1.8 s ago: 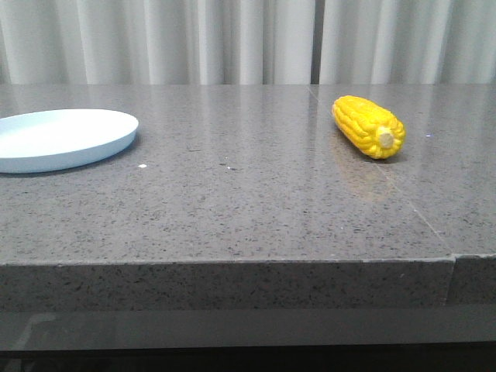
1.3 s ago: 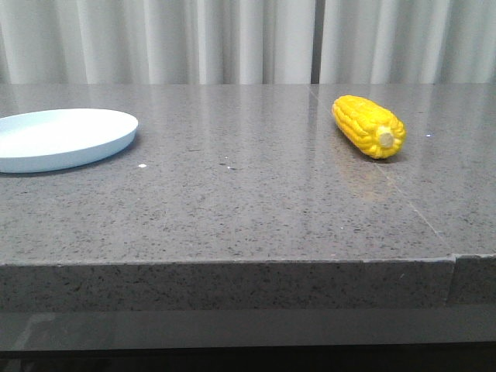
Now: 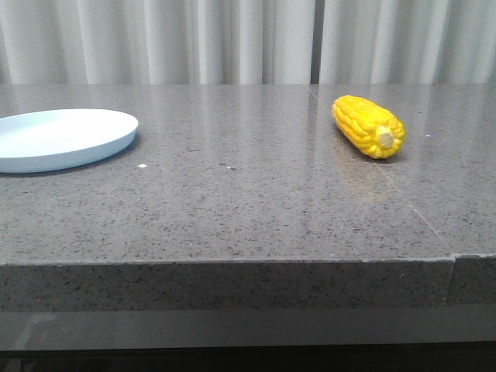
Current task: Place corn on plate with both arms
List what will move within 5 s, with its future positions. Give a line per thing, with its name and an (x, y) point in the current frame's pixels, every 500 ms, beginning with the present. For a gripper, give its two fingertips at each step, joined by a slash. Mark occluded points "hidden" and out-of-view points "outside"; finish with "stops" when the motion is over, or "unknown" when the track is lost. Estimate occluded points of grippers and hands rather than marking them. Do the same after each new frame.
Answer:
light blue plate: (50, 140) (50, 140) (50, 140) (50, 140) (55, 140) (75, 120) (138, 97) (211, 125) (214, 144) stops
robot's left gripper: outside outside outside outside outside outside (60, 53)/(61, 53) (141, 115)/(142, 114) (99, 75)/(128, 70) outside outside

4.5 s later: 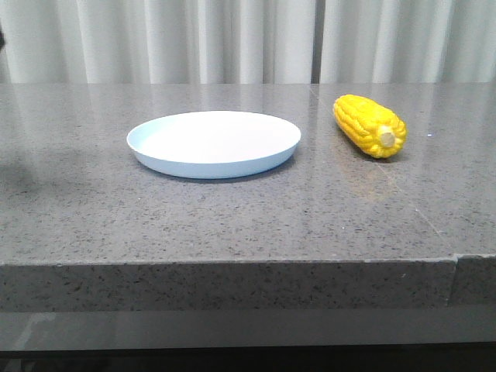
yellow corn cob: (369, 126) (369, 126) (369, 126) (369, 126) (370, 126) (370, 126) (364, 85) (284, 85) (243, 109) (212, 127) (209, 127)
robot's right gripper: outside outside outside outside (378, 75)/(430, 90) (354, 110)/(385, 119) (352, 75)/(384, 85) (259, 69)/(296, 78) (218, 114)/(254, 122) (229, 29)/(277, 45) (335, 5)/(335, 5)

